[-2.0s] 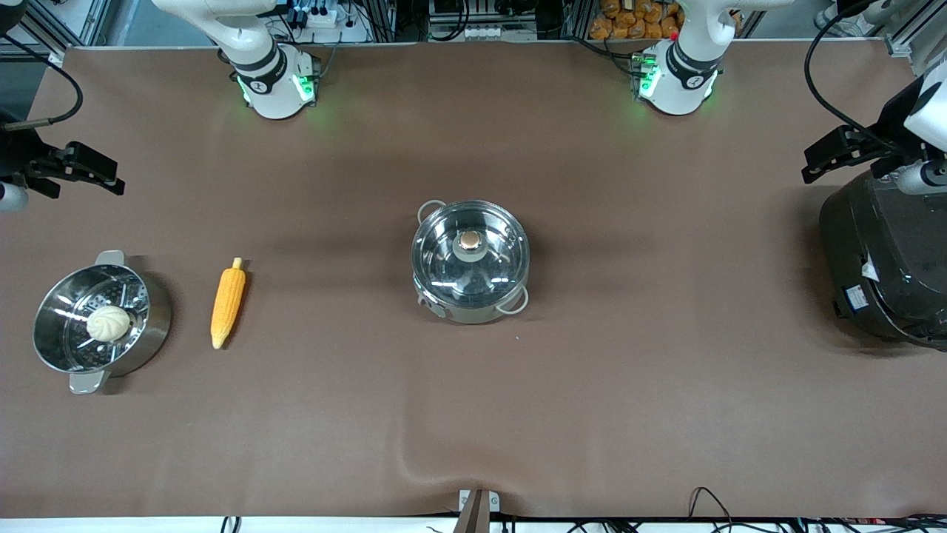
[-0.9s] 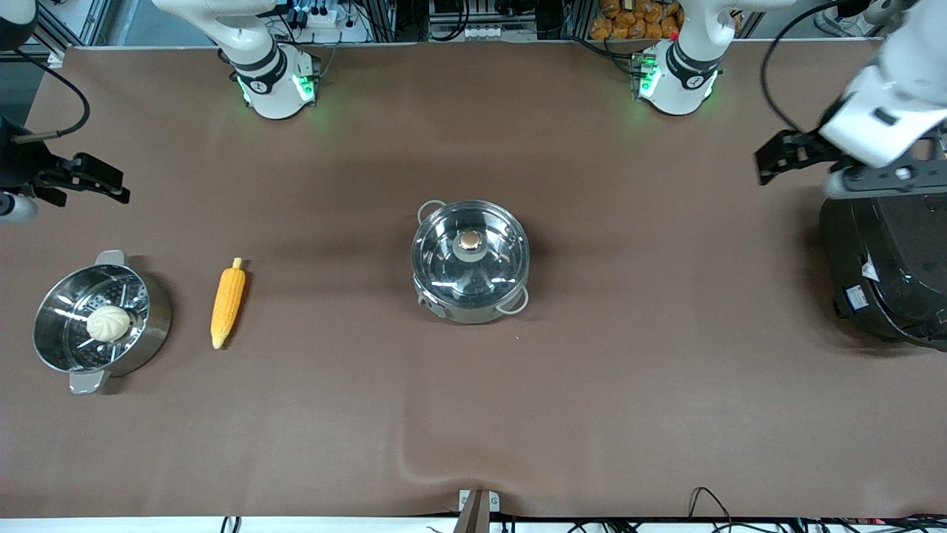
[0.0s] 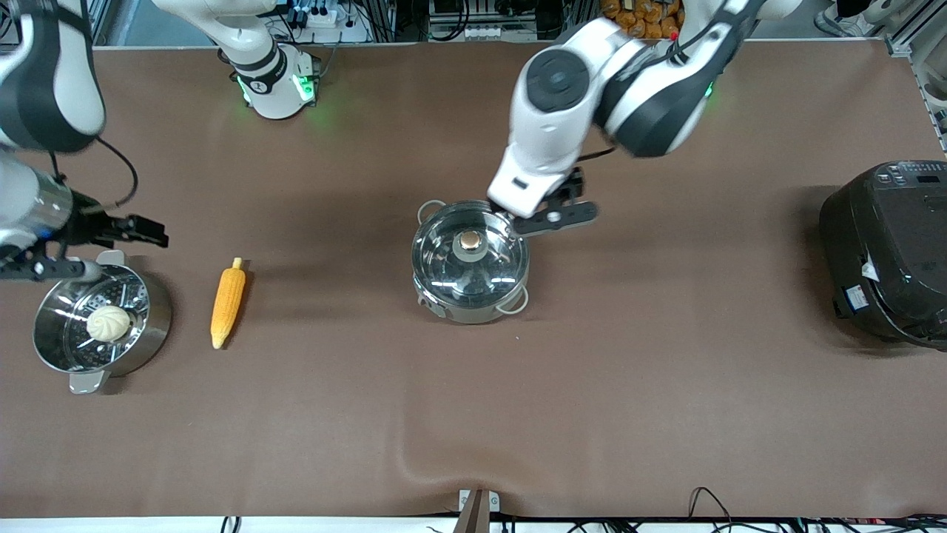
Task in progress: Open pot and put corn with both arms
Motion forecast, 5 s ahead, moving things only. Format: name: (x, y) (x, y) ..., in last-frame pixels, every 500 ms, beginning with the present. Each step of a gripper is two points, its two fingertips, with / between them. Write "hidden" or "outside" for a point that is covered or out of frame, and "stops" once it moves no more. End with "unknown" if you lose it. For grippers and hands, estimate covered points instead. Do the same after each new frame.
yellow corn cob: (228, 303) (228, 303) (228, 303) (228, 303) (226, 303) (224, 307) (216, 308) (252, 297) (341, 279) (437, 270) (471, 266)
glass pot lid with knob: (471, 253) (471, 253) (471, 253) (471, 253) (471, 253) (471, 253) (520, 260) (666, 273) (756, 282) (729, 275) (716, 276)
robot's left gripper: (504, 214)/(553, 204) (461, 236)/(507, 226) (448, 241)/(492, 232) (447, 244)/(489, 235) (456, 248)/(484, 242) (457, 248)/(480, 243) (491, 255)/(516, 247) (666, 266)/(695, 260) (767, 286)/(793, 285) (724, 267)/(747, 267) (710, 273)/(731, 272)
robot's right gripper: (115, 245)/(165, 244) (154, 286)/(197, 286) (182, 295)/(221, 297) (200, 292)/(236, 294) (212, 294)/(242, 295) (219, 296)/(237, 296) (209, 300)/(225, 299) (238, 288)/(256, 283) (339, 271)/(356, 262) (436, 256)/(452, 245) (458, 262)/(473, 251)

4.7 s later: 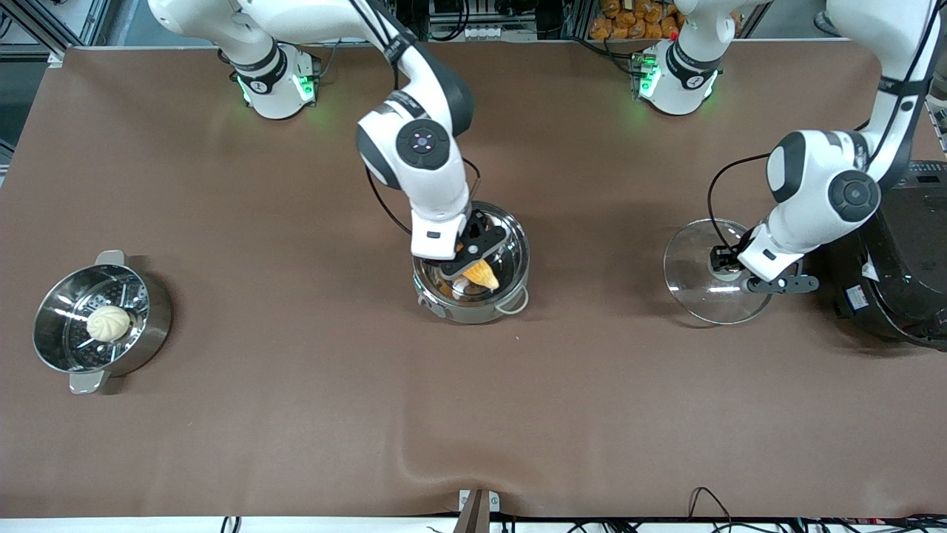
glass pot lid with knob: (719, 272) (715, 278) (710, 284) stops
robot's left gripper: (717, 268)/(738, 267) (707, 274)/(727, 273) (707, 275)/(727, 274) (703, 285)/(725, 285) (712, 298)/(752, 297) (772, 264)/(828, 263) (793, 226)/(858, 226) (782, 212)/(849, 214) (785, 206)/(852, 208) (787, 204)/(854, 205) (799, 197)/(865, 194)
robot's right gripper: (451, 261)/(466, 250) (455, 263)/(476, 248) (422, 272)/(461, 252) (326, 288)/(373, 276) (246, 274)/(297, 264) (123, 239)/(179, 232) (64, 203)/(122, 197) (44, 194)/(106, 194) stops

